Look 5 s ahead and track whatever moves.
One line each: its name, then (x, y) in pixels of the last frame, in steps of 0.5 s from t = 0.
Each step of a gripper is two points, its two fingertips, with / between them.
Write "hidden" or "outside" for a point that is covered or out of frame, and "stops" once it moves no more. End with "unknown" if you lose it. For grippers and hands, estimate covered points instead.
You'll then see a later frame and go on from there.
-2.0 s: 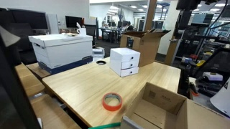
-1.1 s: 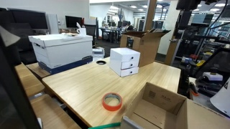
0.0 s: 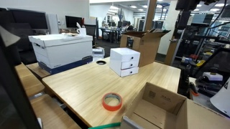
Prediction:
gripper: (175, 36)/(177, 39) (173, 36)/(173, 39) (168, 36)/(168, 39) (163, 39)/(163, 42) (162, 44)/(164, 48) (165, 50)/(170, 56) (165, 53)/(166, 59) (155, 51)/(149, 55) (147, 54)/(139, 58) (143, 54)/(134, 58) (140, 54)/(131, 58)

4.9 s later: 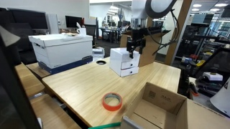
gripper: (140, 54)/(131, 58) (137, 54)/(128, 56) (137, 55)/(128, 57) (139, 57)/(130, 59) (140, 57)/(131, 60) (139, 58)/(130, 60) (138, 59)/(129, 61) (137, 59)/(128, 61) (136, 60)/(129, 61) (133, 61)/(131, 61) (133, 61)/(132, 61)

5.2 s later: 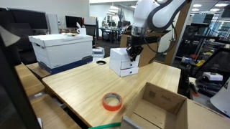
small white drawer cabinet: (124, 62) (126, 62) (128, 63) (130, 64) (131, 64) stops
white drawer with black knob: (126, 55) (130, 56) (133, 58) (137, 59) (139, 59) (140, 59) (141, 60) (143, 60) stops
gripper: (134, 61)/(132, 61) (138, 62)/(137, 62) (143, 63)/(142, 64) (149, 65)/(147, 65) (151, 65)/(149, 66) (151, 65)/(149, 66) (154, 67)/(152, 67) (156, 66)/(154, 67) stops

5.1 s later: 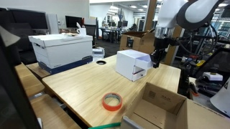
gripper: (156, 67)/(155, 68) (157, 67)/(155, 68) (158, 68)/(157, 68) (160, 67)/(156, 69) (160, 67)/(156, 69) (161, 63)/(153, 66) (155, 52)/(147, 56) (150, 52)/(143, 56) (147, 56)/(140, 60) (144, 60)/(137, 64) (142, 64)/(135, 70)

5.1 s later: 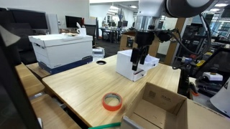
gripper: (141, 64)/(135, 70) (135, 68)/(128, 76) (129, 76)/(122, 86) (125, 81)/(118, 92) (123, 83)/(116, 94) (123, 83)/(116, 94) (121, 85)/(114, 97) (119, 89)/(111, 102) (119, 89)/(111, 102) (118, 90)/(111, 103) (118, 91)/(111, 104)

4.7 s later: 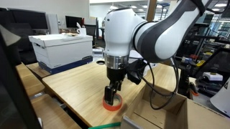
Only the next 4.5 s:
gripper: (118, 91)/(111, 104) (119, 92)/(112, 105) (118, 92)/(111, 105) (118, 92)/(110, 105) (118, 92)/(110, 105) (118, 92)/(110, 104) (117, 90)/(109, 102) (116, 87)/(108, 99) (117, 86)/(109, 97) (119, 85)/(111, 96)

